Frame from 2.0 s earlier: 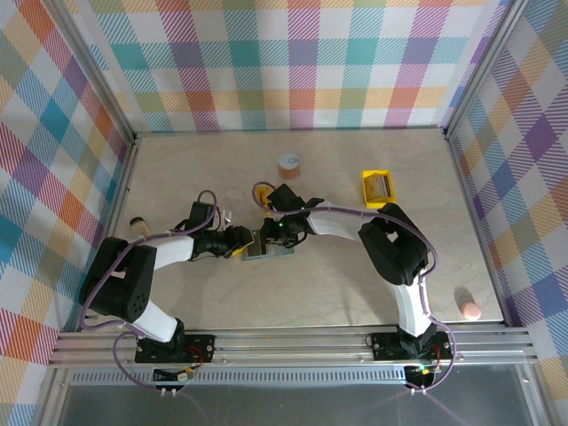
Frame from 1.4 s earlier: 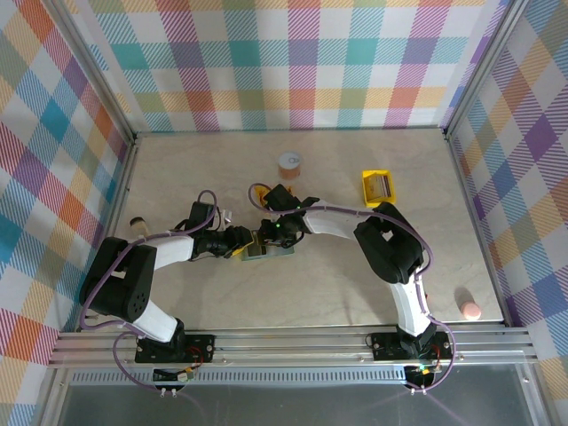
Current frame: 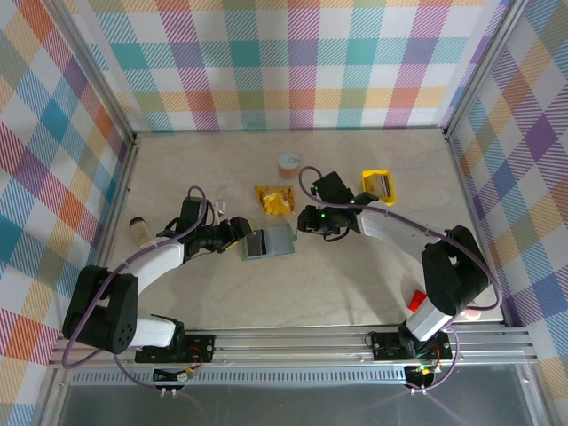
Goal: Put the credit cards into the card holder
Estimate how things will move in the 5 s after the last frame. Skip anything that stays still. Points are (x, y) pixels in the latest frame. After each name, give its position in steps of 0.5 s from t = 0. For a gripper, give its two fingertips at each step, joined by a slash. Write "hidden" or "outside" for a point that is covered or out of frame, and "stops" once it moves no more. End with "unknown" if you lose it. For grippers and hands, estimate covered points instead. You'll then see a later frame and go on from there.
robot's left gripper: (237, 238)/(250, 230) (233, 242)/(248, 232) (233, 244)/(248, 235) (234, 242)/(253, 234) (232, 244)/(253, 239) (233, 244)/(253, 240) (236, 245)/(255, 240) (239, 245)/(258, 240) (253, 234)/(270, 228) (270, 235)/(286, 229) (279, 237)/(294, 231)
robot's right gripper: (301, 227)/(309, 228) (295, 229)/(301, 229) (300, 233)/(300, 233) (302, 241)/(303, 241) (301, 240)/(301, 240) (300, 240)/(301, 240) (300, 240)/(301, 240) (299, 239)/(299, 239) (299, 238)/(299, 238) (301, 238)/(301, 238) (306, 239)/(309, 240)

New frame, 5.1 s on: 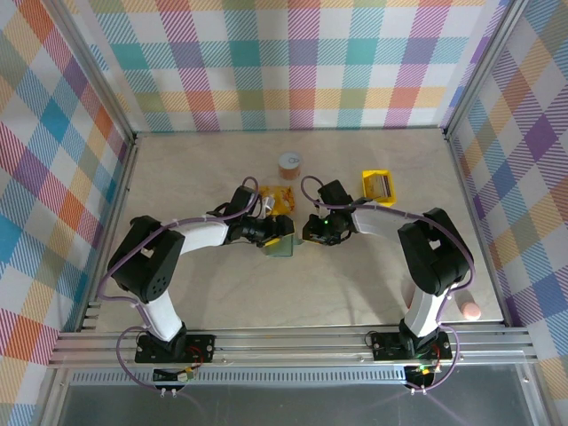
robot's left gripper: (279, 238)/(294, 232) (280, 233)/(294, 228) (259, 216)/(265, 213) (271, 233)/(271, 233) (278, 238)/(278, 238) stops
robot's right gripper: (306, 239)/(310, 240) (309, 241)/(315, 243) (308, 239)/(315, 241) (308, 237)/(314, 239) (308, 234)/(315, 237) (306, 229)/(312, 231) (306, 234)/(311, 235) (303, 236)/(308, 238) (303, 235)/(303, 235) (292, 235)/(292, 235) (290, 236)/(291, 236)

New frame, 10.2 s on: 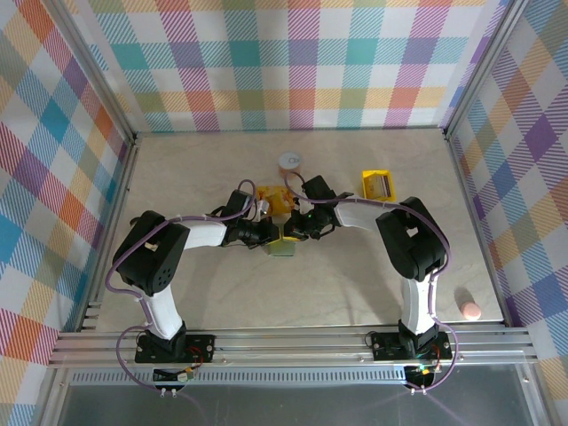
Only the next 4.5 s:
robot's left gripper: (280, 237)/(280, 237) (280, 237)/(280, 237) (280, 237)/(280, 237) (280, 237)/(280, 237) (279, 235)/(279, 235) (277, 232)/(277, 232) (262, 226)/(271, 222) (210, 205)/(239, 197) (179, 209)/(211, 206) (175, 215)/(206, 212)
robot's right gripper: (285, 237)/(285, 237) (284, 237)/(285, 237) (284, 238)/(285, 238) (285, 238)/(285, 238) (286, 237)/(286, 237) (285, 237)/(286, 237) (281, 231)/(295, 233) (335, 191)/(360, 195) (376, 207)/(405, 208) (374, 208)/(402, 206)

